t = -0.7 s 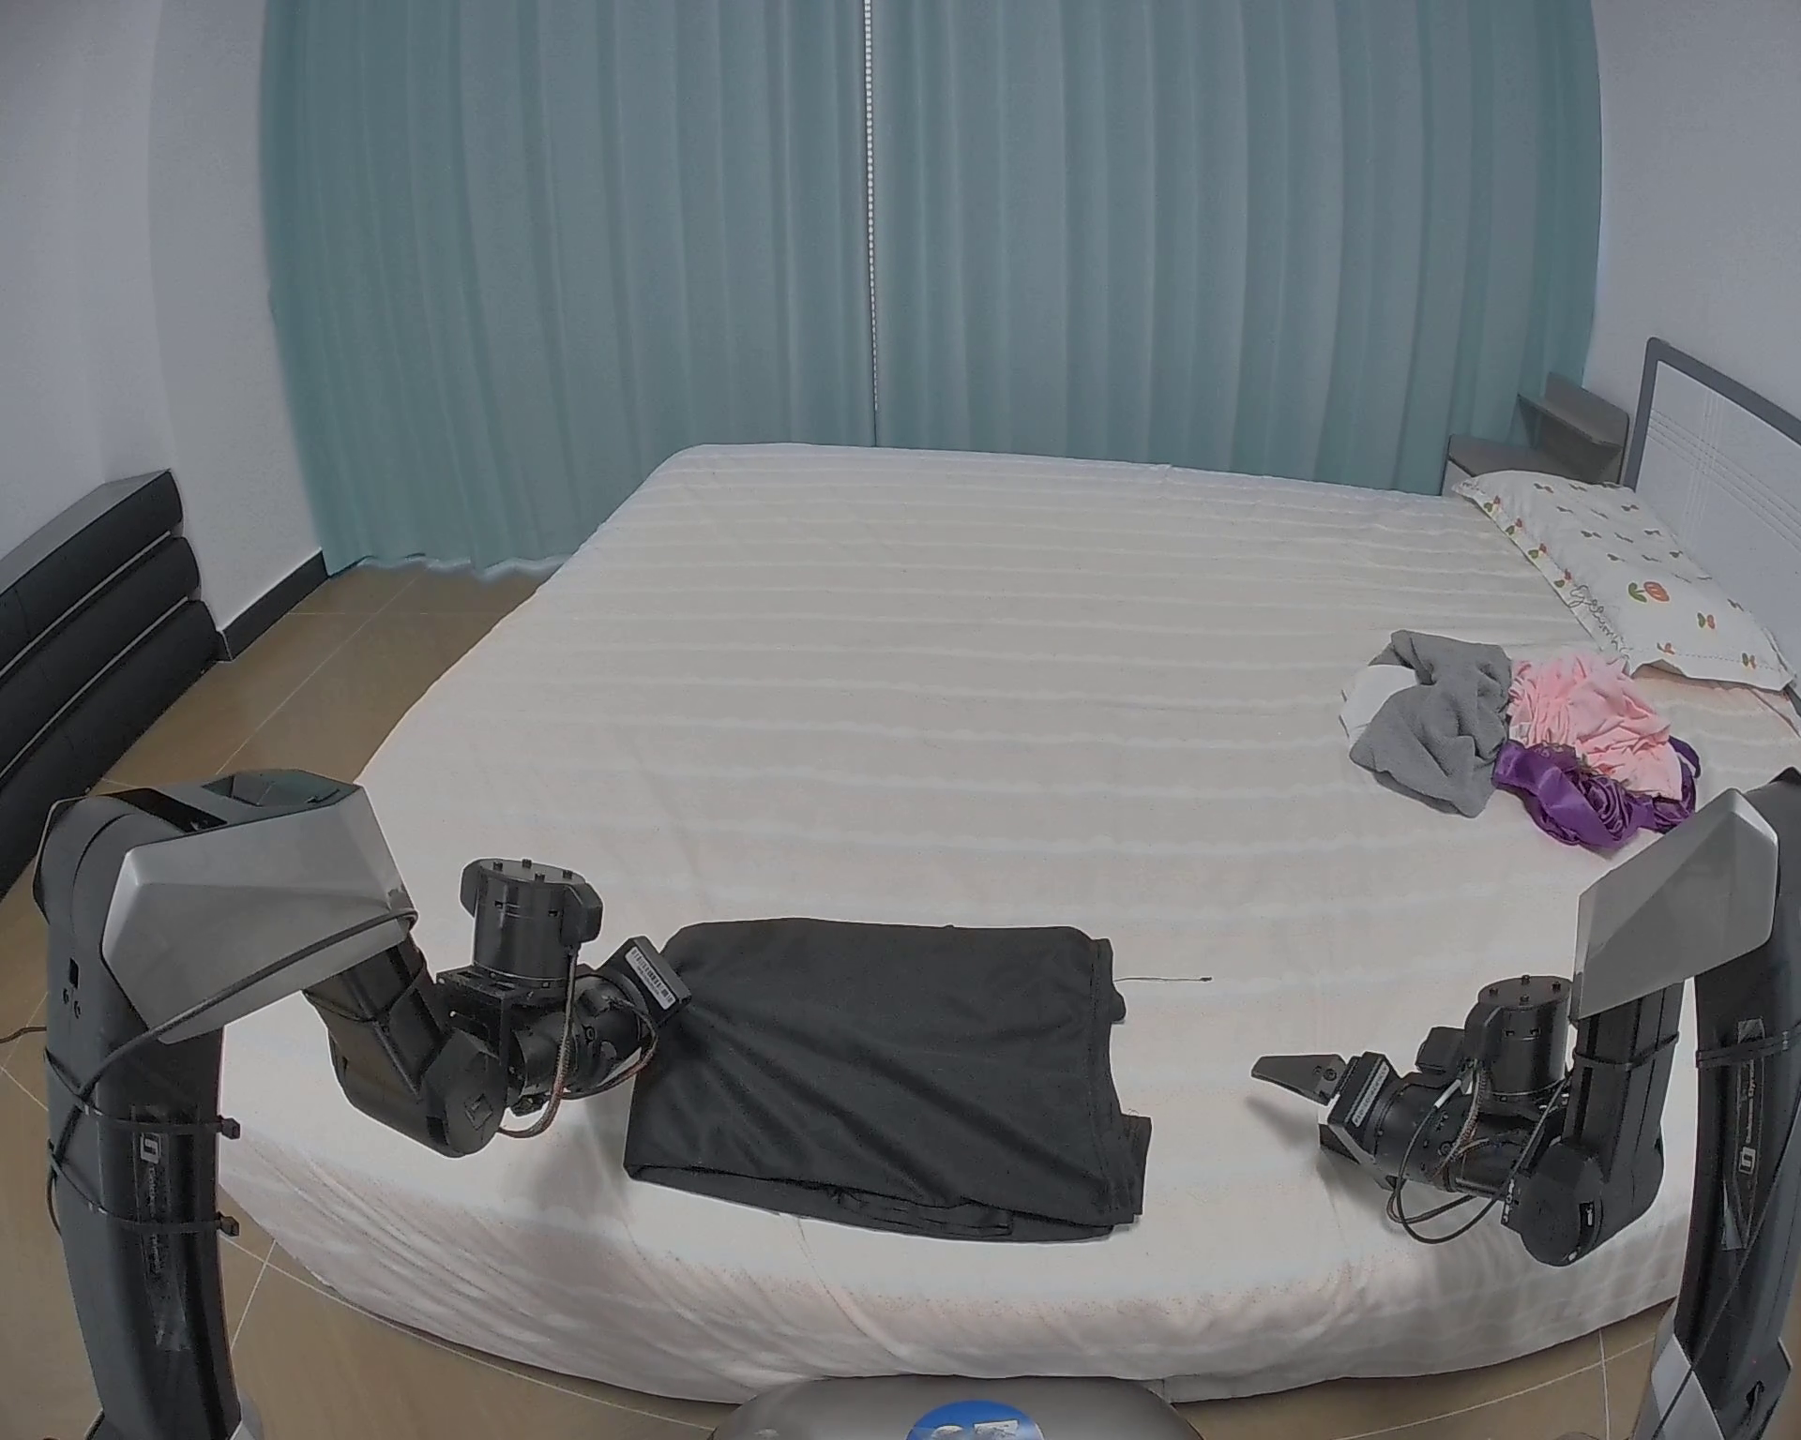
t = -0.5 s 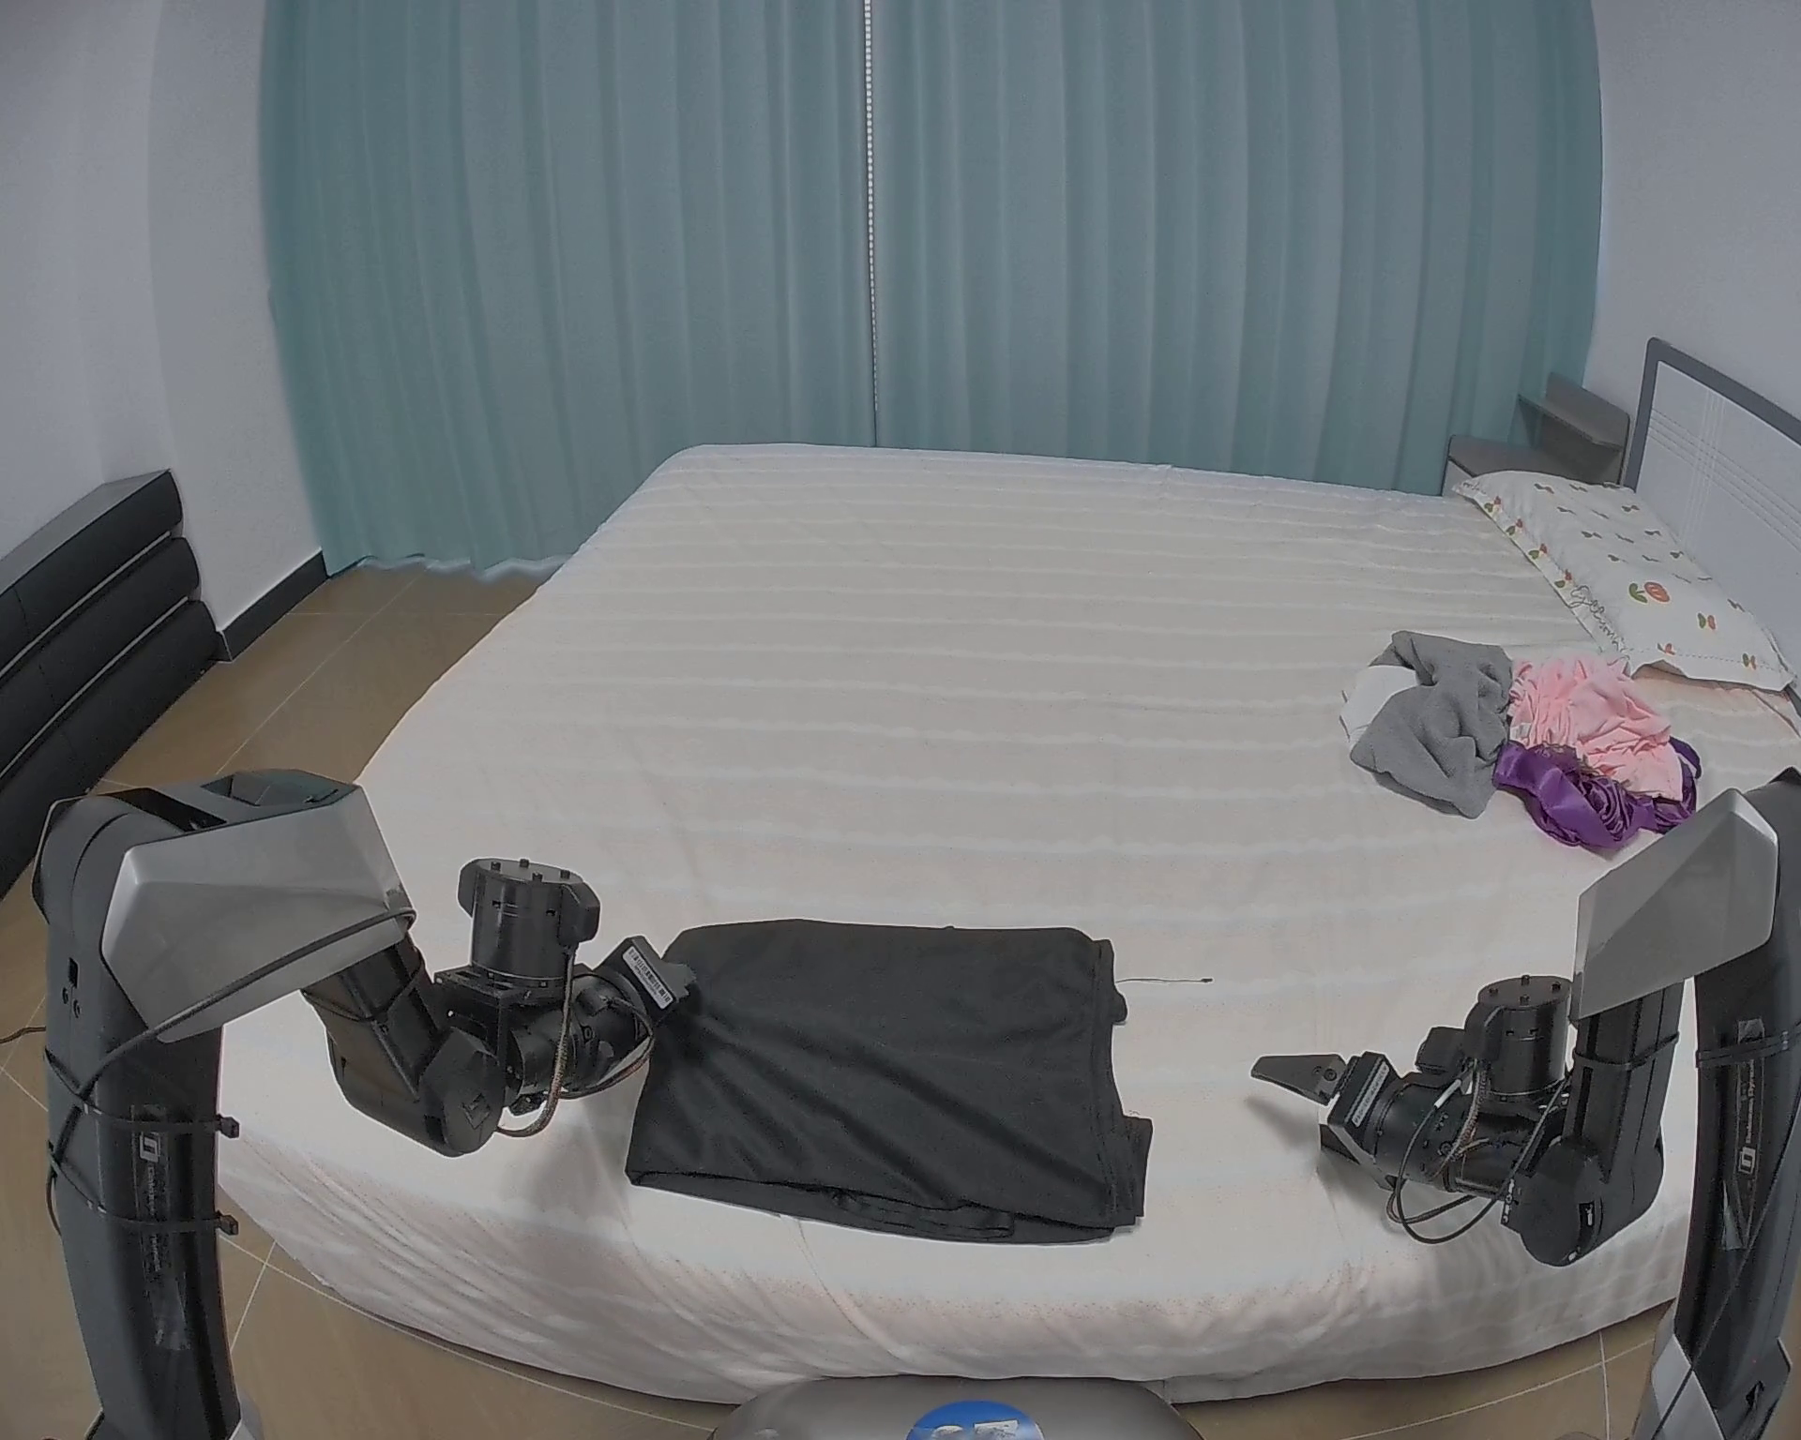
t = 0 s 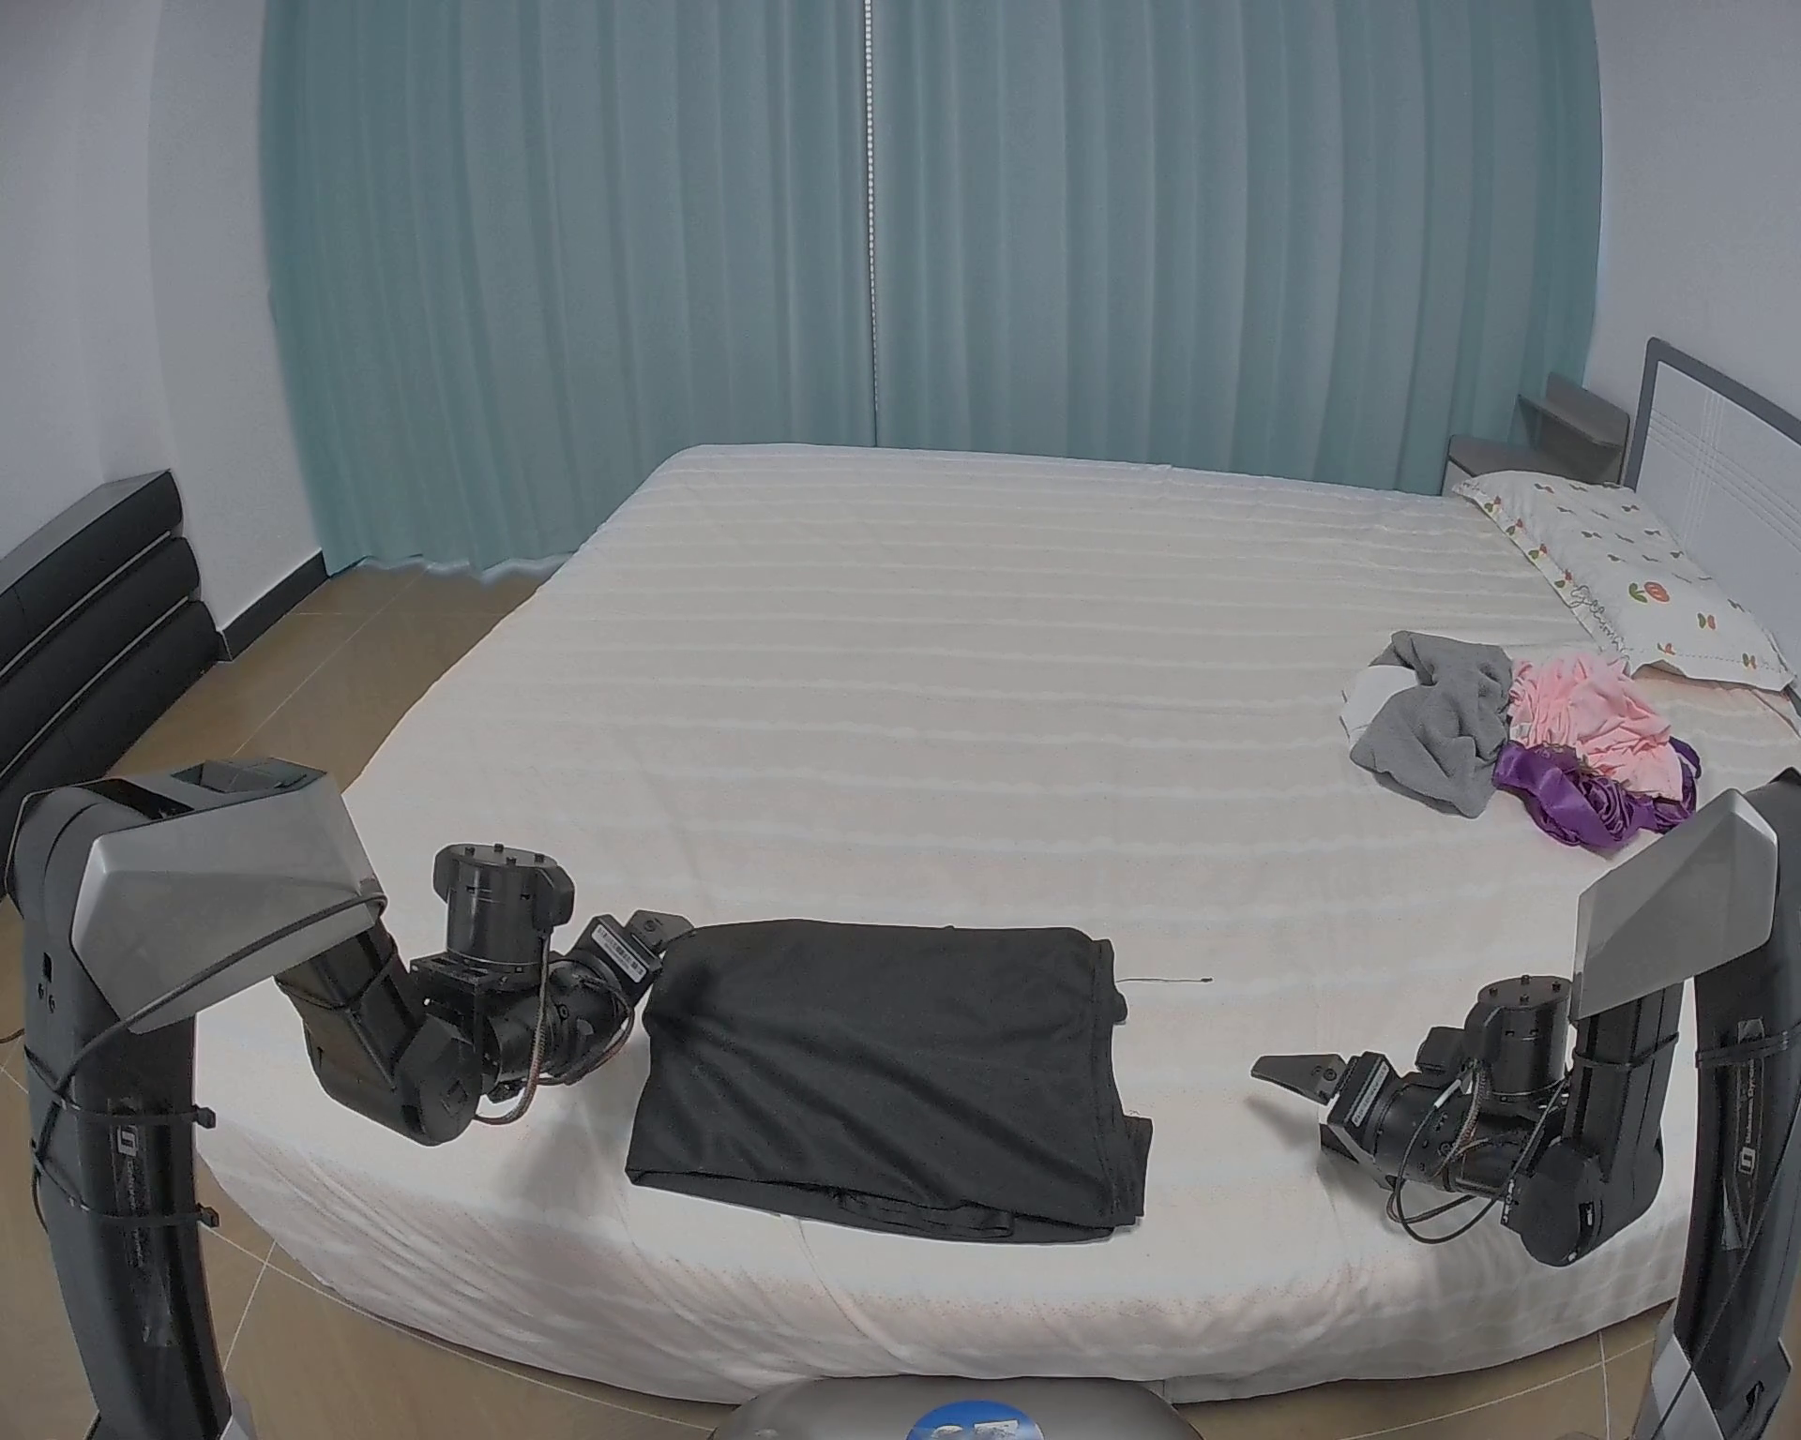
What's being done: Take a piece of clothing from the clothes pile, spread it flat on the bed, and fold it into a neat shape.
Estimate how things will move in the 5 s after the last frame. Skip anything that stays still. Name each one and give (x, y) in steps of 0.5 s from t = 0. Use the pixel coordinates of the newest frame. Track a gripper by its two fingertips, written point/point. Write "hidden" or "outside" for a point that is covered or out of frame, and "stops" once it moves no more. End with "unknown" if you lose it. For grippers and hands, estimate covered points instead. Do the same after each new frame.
robot's left gripper: (613, 1019)/(682, 926) (586, 994)/(642, 892) (550, 969)/(602, 862) (495, 883)/(543, 766) (394, 776)/(446, 646) (215, 758)/(265, 631) (29, 927)/(64, 873) outside outside outside (31, 1165)/(147, 1213)
robot's right gripper: (1256, 1070)/(1313, 1134) (1254, 1072)/(1311, 1136) (1254, 1069)/(1311, 1133) (1300, 980)/(1357, 1049) (1470, 785)/(1523, 839) (1642, 908)/(1689, 912) (1727, 1104)/(1784, 1039) (1790, 1167)/outside outside (1751, 1163)/outside (1692, 1210)/(1793, 1135)

